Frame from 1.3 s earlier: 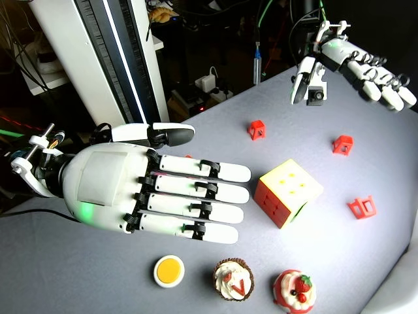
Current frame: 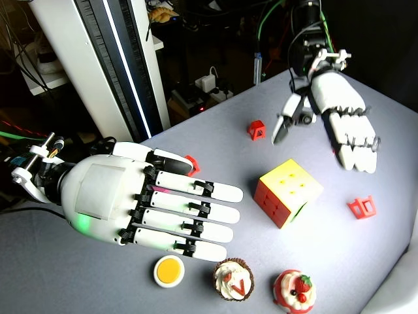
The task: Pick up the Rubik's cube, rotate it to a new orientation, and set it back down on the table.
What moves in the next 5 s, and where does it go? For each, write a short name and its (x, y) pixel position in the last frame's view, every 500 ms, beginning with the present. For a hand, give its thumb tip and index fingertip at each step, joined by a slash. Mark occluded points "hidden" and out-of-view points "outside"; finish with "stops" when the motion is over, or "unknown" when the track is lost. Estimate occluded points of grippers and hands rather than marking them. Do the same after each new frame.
Rubik's cube: (287, 194) (287, 194) (287, 194) (287, 193) (287, 189) (286, 185) (285, 179) (282, 169) (280, 160) (282, 155) (287, 154)
left robot hand: (191, 167)/(241, 195) (190, 163)/(240, 193) (190, 161)/(239, 192) (191, 161)/(240, 192) (190, 161)/(239, 191) (190, 160)/(239, 190) (196, 160)/(246, 190) (210, 160)/(262, 190) (224, 159)/(279, 190) (231, 156)/(286, 182) (232, 150)/(288, 170)
right robot hand: (275, 143)/(349, 167) (273, 159)/(335, 196) (270, 171)/(326, 215) (266, 173)/(322, 218) (266, 169)/(317, 211) (265, 165)/(311, 203) (265, 158)/(306, 193) (264, 145)/(303, 180) (263, 131)/(300, 166) (264, 126)/(301, 157) (267, 126)/(304, 152)

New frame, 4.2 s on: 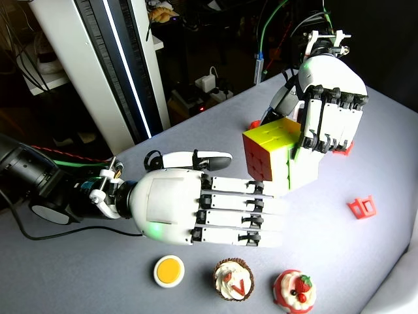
Rubik's cube: (280, 156) (284, 155) (289, 154) (290, 154) (298, 152) (301, 152) (301, 154) (294, 158) (287, 171) (282, 181) (285, 187)
left robot hand: (230, 159)/(285, 190) (231, 153)/(287, 177) (233, 148)/(289, 165) (231, 143)/(288, 153) (228, 133)/(283, 141) (223, 122)/(267, 129) (219, 115)/(256, 123) (208, 112)/(249, 120) (199, 99)/(242, 117) (197, 98)/(241, 120) (195, 100)/(245, 117)
right robot hand: (263, 126)/(298, 160) (266, 126)/(302, 155) (269, 126)/(306, 150) (268, 126)/(306, 148) (271, 126)/(309, 148) (273, 127)/(313, 147) (273, 127)/(314, 148) (268, 133)/(312, 157) (260, 149)/(302, 178) (263, 159)/(300, 192) (267, 143)/(317, 176)

